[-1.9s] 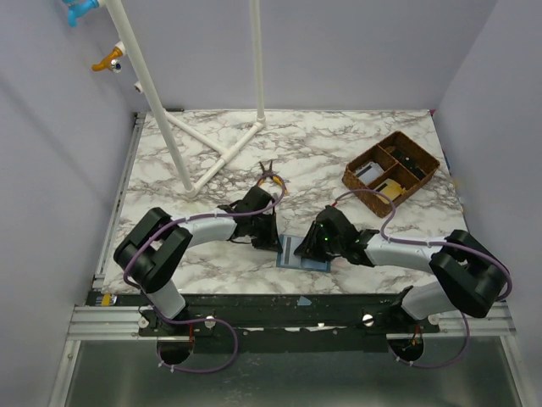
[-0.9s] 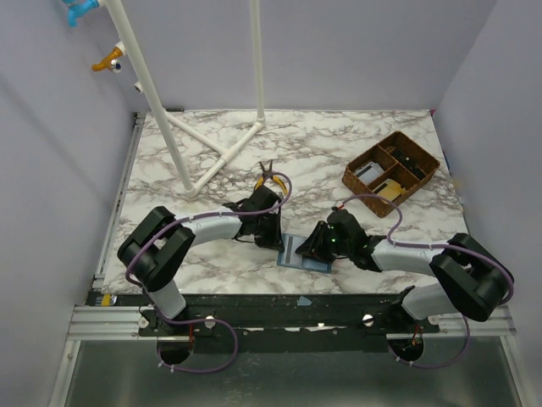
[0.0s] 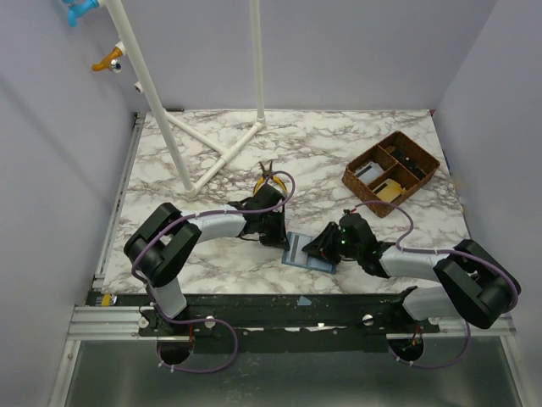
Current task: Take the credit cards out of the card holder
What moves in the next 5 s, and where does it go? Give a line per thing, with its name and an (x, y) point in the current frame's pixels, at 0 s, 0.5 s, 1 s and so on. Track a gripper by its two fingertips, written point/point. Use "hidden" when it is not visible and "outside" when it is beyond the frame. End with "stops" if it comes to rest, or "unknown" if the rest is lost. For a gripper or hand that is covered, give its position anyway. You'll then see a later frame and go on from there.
grey card with black stripe: (303, 250) (303, 250) (303, 250) (305, 251) (307, 251) (311, 251) (316, 253) (319, 251) (315, 242) (306, 234) (301, 228)
robot's left gripper: (288, 247)/(288, 247) (288, 247)/(288, 247) (288, 248)/(288, 248) (288, 247)/(288, 247) (286, 247)/(286, 247) (286, 247)/(286, 247) (286, 247)/(286, 247) (282, 245)/(282, 245) (281, 230)/(295, 228) (288, 231)/(300, 228) (295, 228)/(298, 226)
robot's right gripper: (305, 248)/(309, 252) (305, 251)/(307, 253) (305, 252)/(306, 253) (306, 253)/(306, 253) (310, 252)/(310, 252) (315, 254)/(315, 254) (321, 254)/(321, 254) (325, 256)/(325, 256) (320, 243)/(320, 243) (311, 234)/(311, 234) (306, 229)/(306, 229)

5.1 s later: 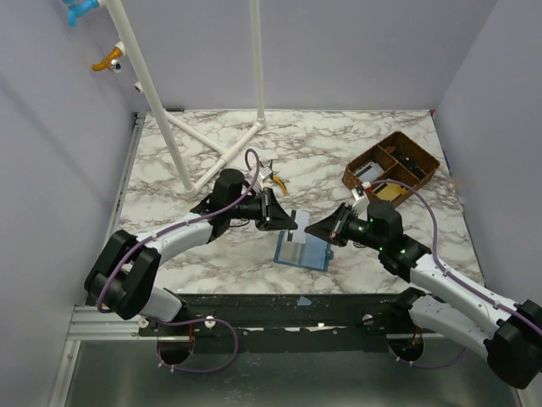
grey card with black stripe: (300, 227) (299, 224) (300, 221) (301, 218) (303, 214) (322, 190) (345, 165) (360, 147) (364, 156) (369, 170) (369, 173)
robot's left gripper: (297, 226)/(297, 225) (299, 222)/(299, 222) (300, 218)/(300, 218) (290, 226)/(301, 216) (269, 223)/(289, 219) (260, 221)/(282, 219) (257, 222)/(279, 222) stops
robot's right gripper: (306, 229)/(306, 229) (301, 219)/(309, 227) (301, 212)/(301, 212) (301, 209)/(301, 209) (303, 207)/(303, 207) (324, 182)/(324, 182) (353, 155)/(353, 155) (364, 141)/(364, 141) (369, 149)/(369, 149) (377, 160)/(377, 161) (369, 153)/(383, 168)

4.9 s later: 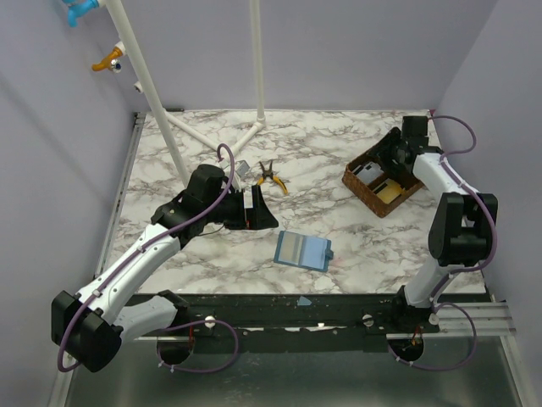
blue card holder: (302, 251) (302, 251) (302, 251) (302, 251) (302, 251) (302, 251) (302, 251) (300, 249) (296, 244) (288, 238) (282, 238)
robot's left gripper: (255, 223)/(278, 223) (255, 224)/(278, 223) (256, 227)/(278, 225) (256, 233)/(279, 230) (258, 236)/(281, 232) (263, 242)/(284, 238) (269, 247)/(284, 244) (274, 249)/(281, 248) (276, 249)/(281, 248) (266, 240)/(272, 240) (264, 244)/(264, 244)
robot's right gripper: (370, 154)/(382, 168) (356, 152)/(375, 168) (314, 211)/(339, 220) (308, 249)/(335, 258) (314, 256)/(338, 266) (317, 254)/(336, 261) (328, 253)/(334, 255) (330, 247)/(330, 247) (321, 232)/(321, 232) (309, 226)/(309, 226) (303, 225)/(303, 225)

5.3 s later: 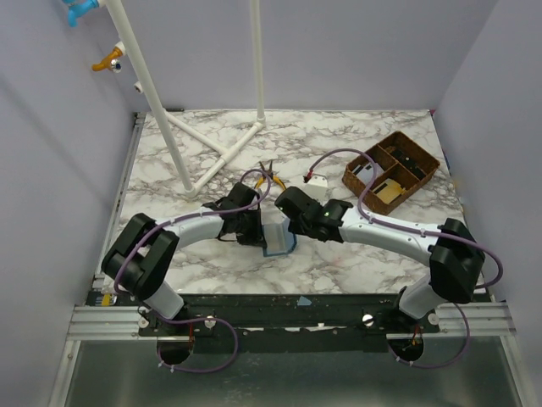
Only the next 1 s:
robot's left gripper: (266, 245)/(266, 245) (258, 239)/(259, 239) (243, 231)/(248, 230)
robot's right gripper: (294, 224)/(295, 224) (265, 234)/(276, 236) (253, 223)/(280, 227)

